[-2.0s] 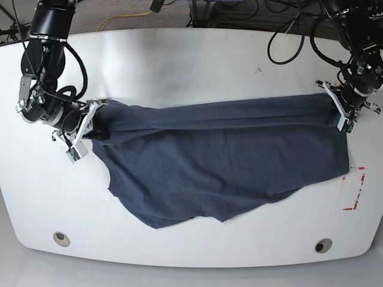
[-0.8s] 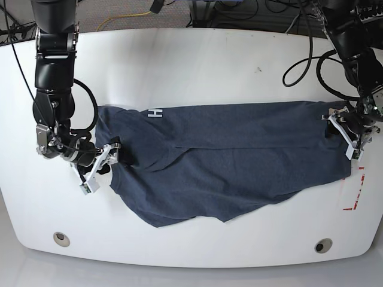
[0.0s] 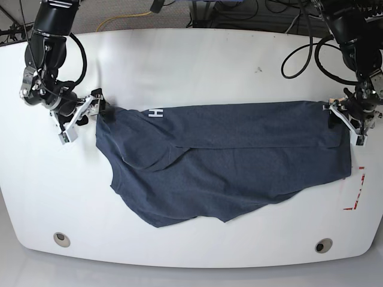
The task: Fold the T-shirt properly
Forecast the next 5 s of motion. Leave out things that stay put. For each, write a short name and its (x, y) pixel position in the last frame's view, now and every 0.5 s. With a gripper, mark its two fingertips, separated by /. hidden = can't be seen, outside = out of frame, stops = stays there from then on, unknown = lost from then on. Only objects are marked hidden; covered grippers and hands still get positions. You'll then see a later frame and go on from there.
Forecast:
dark blue T-shirt: (218, 158) (219, 157) (219, 153) (216, 138) (213, 117) (214, 107) stops
robot's left gripper: (352, 134)/(334, 132) (347, 128)/(330, 127) (351, 121)/(335, 120) (351, 107)/(334, 104) (348, 88)/(331, 83) (344, 82)/(327, 75) (358, 107)/(340, 101) (371, 132)/(352, 129) (372, 133)/(353, 130) (370, 128)/(352, 125) (371, 128)/(352, 126)
robot's right gripper: (110, 122)/(89, 127) (109, 121)/(102, 123) (97, 114)/(96, 115) (90, 100)/(89, 100) (77, 70)/(76, 70) (81, 69)/(60, 74) (77, 90)/(55, 95) (91, 141)/(70, 145) (121, 176)/(102, 179) (144, 179)/(126, 181) (151, 186)/(150, 186)

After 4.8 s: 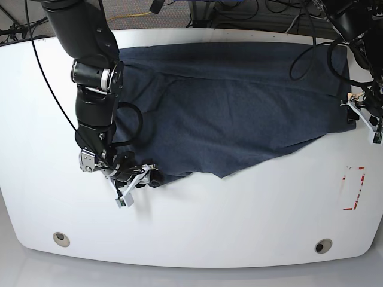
dark blue T-shirt: (214, 107) (213, 109) (208, 115) (208, 115) (208, 115) (208, 114) (209, 115) (208, 114) (208, 114) (208, 114) (209, 118)
robot's left gripper: (371, 128)/(352, 126) (372, 138)/(353, 139) (358, 147)/(335, 152) (350, 152)/(327, 160) (345, 147)/(323, 155) (332, 153)/(331, 154) (336, 155)/(336, 155) (343, 139)/(322, 140) (350, 155)/(330, 159) (339, 144)/(322, 148) (322, 156)/(321, 156)
robot's right gripper: (158, 185)/(144, 186) (140, 185)/(139, 186) (119, 190)/(119, 190) (121, 180)/(121, 180) (123, 179)/(122, 180) (122, 175)/(121, 175) (117, 173)/(116, 174) (118, 169)/(118, 169) stops

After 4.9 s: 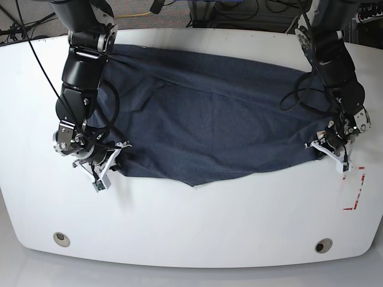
dark blue T-shirt: (208, 115) (210, 126) (210, 134) (206, 129) (208, 117) (203, 107) (203, 107) (202, 106) (200, 105) stops
robot's left gripper: (323, 154)/(322, 155) (336, 173)/(335, 173) (347, 197)/(345, 197) (343, 181)/(342, 181) (341, 158)/(340, 158) (347, 141)/(332, 136) (357, 170)/(337, 166) (333, 135)/(315, 131) (333, 114)/(315, 109) (333, 109)/(314, 103) (333, 108)/(314, 103)
robot's right gripper: (120, 169)/(119, 169) (115, 186)/(114, 187) (104, 201)/(103, 201) (99, 167)/(98, 168) (113, 123)/(112, 124) (120, 98)/(101, 104) (105, 120)/(82, 124) (118, 108)/(106, 108) (102, 120)/(90, 122) (123, 140)/(105, 144) (145, 146)/(126, 150)

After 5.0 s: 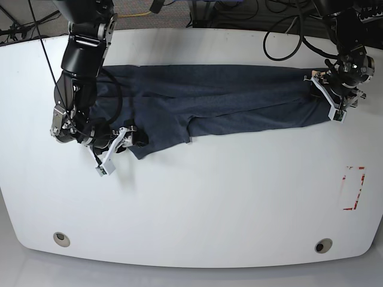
dark blue T-shirt: (199, 103) (199, 102) (200, 101) (201, 100) (203, 100) (203, 100) (203, 100) (203, 99) (193, 101) (176, 104) (164, 105)
robot's left gripper: (333, 108)/(314, 103) (332, 108)/(314, 103) (332, 109)/(314, 104) (333, 114)/(314, 108) (363, 117)/(341, 119) (354, 95)/(334, 98) (338, 101)/(318, 103) (315, 100)/(313, 100) (316, 116)/(314, 115) (256, 117)/(253, 115) (229, 122)/(227, 121)
robot's right gripper: (145, 146)/(126, 150) (139, 147)/(138, 148) (119, 120)/(118, 121) (104, 115)/(85, 118) (124, 117)/(105, 120) (134, 111)/(117, 113) (134, 110)/(117, 113) (129, 110)/(120, 112) (121, 106)/(116, 107) stops

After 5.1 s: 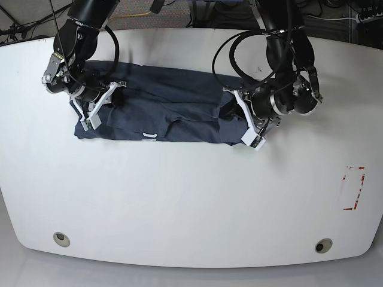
dark blue T-shirt: (163, 105) (167, 105) (169, 105) (169, 105) (169, 105) (170, 105) (170, 106) (177, 108) (197, 111) (211, 113) (211, 113)
robot's left gripper: (226, 124)/(223, 122) (198, 132)/(181, 123) (193, 146)/(174, 131) (242, 121)/(228, 115) (238, 124)/(237, 124) (240, 120)/(238, 120) (239, 115)/(237, 115) (237, 114)/(236, 114) stops
robot's right gripper: (120, 105)/(116, 106) (126, 106)/(122, 107) (125, 105)/(121, 106) (97, 114)/(77, 115) (74, 111)/(61, 105) (109, 114)/(97, 110) (107, 108)/(107, 108) (130, 122)/(128, 123) (183, 123)/(181, 124) (213, 125)/(212, 126) (226, 128)/(224, 130)

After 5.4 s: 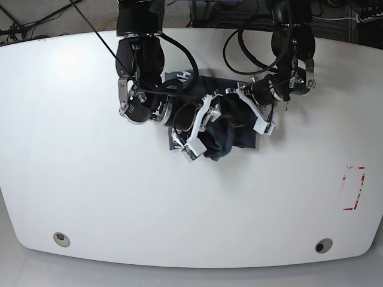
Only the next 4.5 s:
dark blue T-shirt: (211, 114) (215, 112) (215, 112) (215, 112) (215, 112) (217, 106) (217, 107) (216, 109) (215, 112) (228, 117)
robot's left gripper: (233, 114)/(230, 114) (291, 129)/(283, 129) (323, 116)/(316, 117) (321, 113)/(313, 114) (323, 116)/(315, 116) (317, 125)/(309, 124) (275, 119)/(266, 114) (234, 110)/(226, 103) (239, 115)/(230, 108) (267, 146)/(258, 140)
robot's right gripper: (241, 126)/(222, 141) (258, 122)/(240, 140) (194, 125)/(174, 138) (193, 117)/(175, 126) (263, 102)/(249, 114) (247, 125)/(235, 136) (223, 117)/(212, 127) (190, 153)/(178, 158) (180, 145)/(172, 149) (179, 122)/(171, 126)

